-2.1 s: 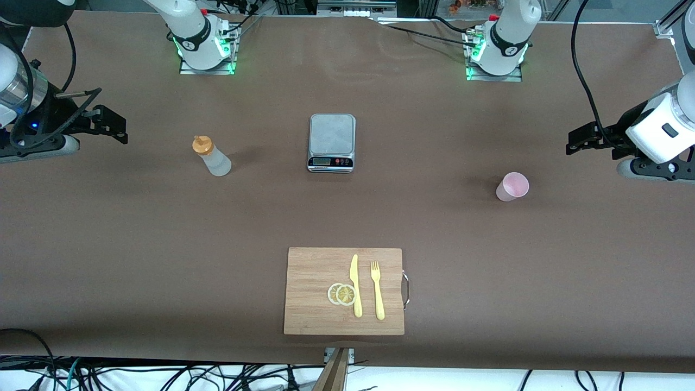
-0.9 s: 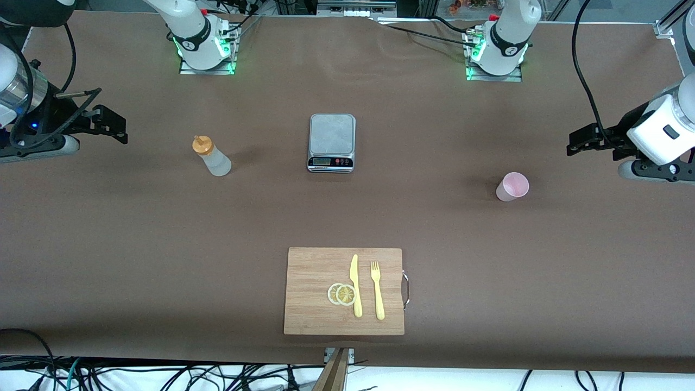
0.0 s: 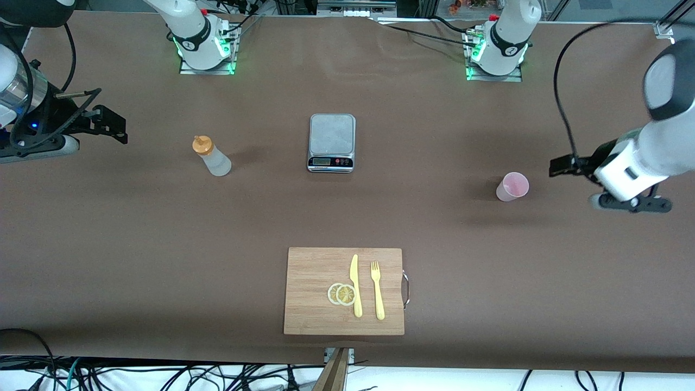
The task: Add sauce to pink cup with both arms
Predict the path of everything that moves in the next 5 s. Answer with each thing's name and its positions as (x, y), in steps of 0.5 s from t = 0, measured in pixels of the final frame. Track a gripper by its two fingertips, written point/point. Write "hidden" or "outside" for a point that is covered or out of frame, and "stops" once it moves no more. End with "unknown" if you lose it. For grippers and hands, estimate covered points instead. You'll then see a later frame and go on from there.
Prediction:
pink cup: (513, 187) (513, 187) (513, 187) (513, 187) (512, 187) (512, 187) (512, 187) (478, 180) (428, 169) (378, 156) (346, 139)
robot's left gripper: (551, 173)/(590, 176) (523, 195)/(555, 198) (520, 192)/(550, 196) (515, 190)/(545, 193) (515, 188)/(544, 191) (514, 186)/(540, 189) (517, 187)/(528, 189) (521, 193)/(522, 193) (473, 192)/(474, 192) (390, 157)/(391, 157) (351, 140)/(353, 140)

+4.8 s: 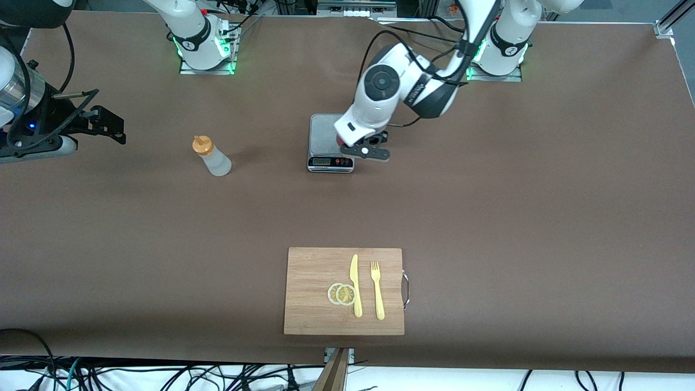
pink cup: (346, 139) hidden hidden hidden (332, 136) stops
robot's left gripper: (361, 143)/(362, 144) (347, 139)/(348, 139) (340, 138)/(347, 139) (328, 125)/(358, 131) (387, 146)/(422, 150) (507, 148)/(546, 152) (572, 146)/(613, 152) (571, 135)/(614, 143) stops
robot's right gripper: (77, 146)/(121, 140) (77, 146)/(121, 140) (76, 146)/(121, 140) (77, 146)/(121, 140) (99, 142)/(142, 134) (118, 145)/(151, 119) (138, 158)/(157, 122) (147, 167)/(153, 131) (171, 165)/(168, 133) (194, 164)/(188, 138) (210, 170)/(205, 144)

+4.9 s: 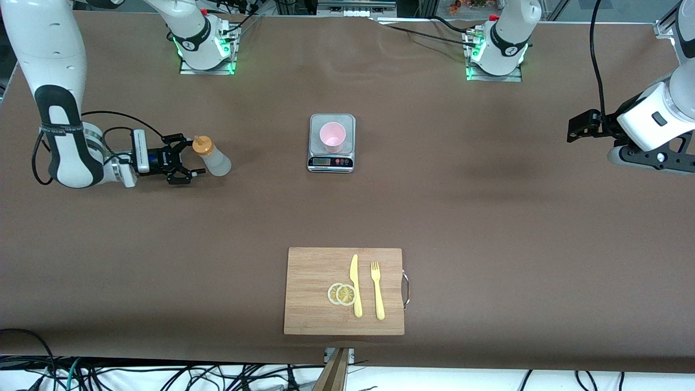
sauce bottle with orange cap: (213, 156) (214, 158) (223, 164) (232, 169) (241, 171) (254, 157) (266, 142) (274, 129) (280, 123) (285, 122) (289, 122)
robot's right gripper: (206, 169)/(201, 143) (222, 172)/(218, 145) (228, 168)/(226, 152) (238, 171)/(236, 161) (254, 175)/(253, 165) (274, 161)/(273, 150) (274, 150)/(274, 139) (284, 139)/(286, 129) (285, 131)/(288, 121) stops

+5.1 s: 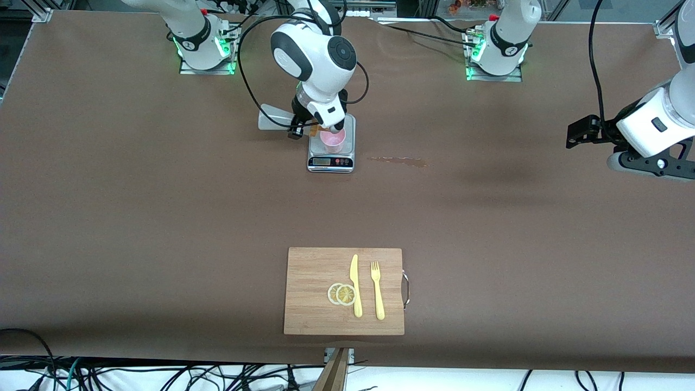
sauce bottle with orange cap: (290, 122) (285, 121) (264, 131) (254, 149) (228, 165) (212, 170) (211, 172) stops
robot's right gripper: (290, 133)/(292, 124) (287, 132)/(289, 124) (269, 140)/(272, 130) (259, 154)/(261, 143) (241, 171)/(241, 160) (224, 174)/(222, 165) (221, 171)/(219, 162) (224, 173)/(223, 164) (225, 184)/(221, 163) (197, 193)/(190, 165) (154, 188)/(149, 155)

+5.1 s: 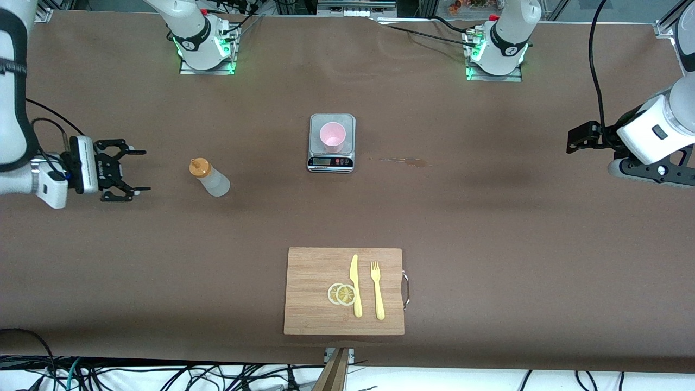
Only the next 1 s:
robot's right gripper: (149, 187)/(145, 154) (123, 168)/(133, 132) (104, 137)/(136, 113)

